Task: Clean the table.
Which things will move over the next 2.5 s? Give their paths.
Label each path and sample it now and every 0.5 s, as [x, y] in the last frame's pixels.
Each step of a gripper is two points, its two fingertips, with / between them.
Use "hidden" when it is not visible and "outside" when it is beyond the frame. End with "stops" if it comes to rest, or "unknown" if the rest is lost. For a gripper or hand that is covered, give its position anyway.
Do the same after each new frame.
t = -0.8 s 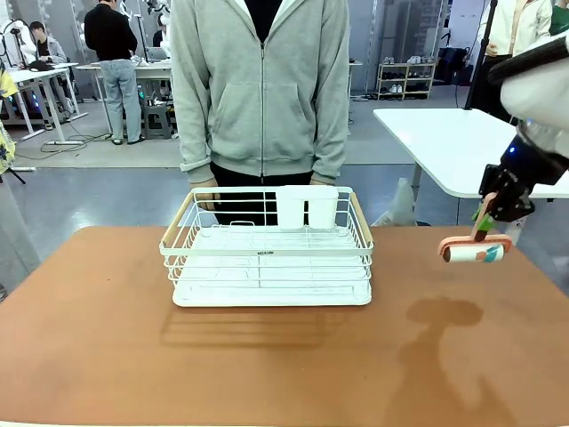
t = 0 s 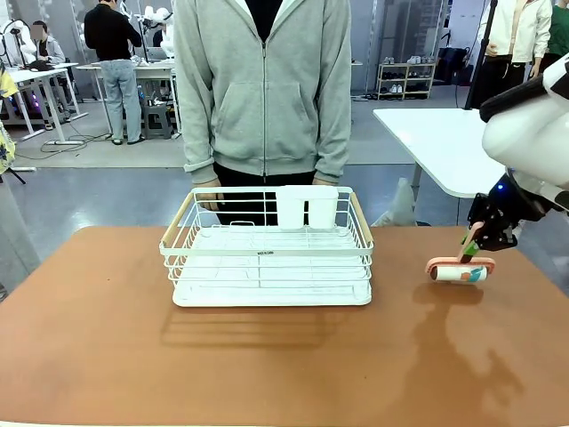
pink lint roller: [462, 262] [463, 273] [464, 284] [464, 293] stops
robot's right gripper: [469, 253]/[466, 246] [473, 266]/[464, 245] [484, 280]/[468, 248] [508, 278]/[481, 247] [513, 272]/[485, 242] [513, 272]/[485, 242]

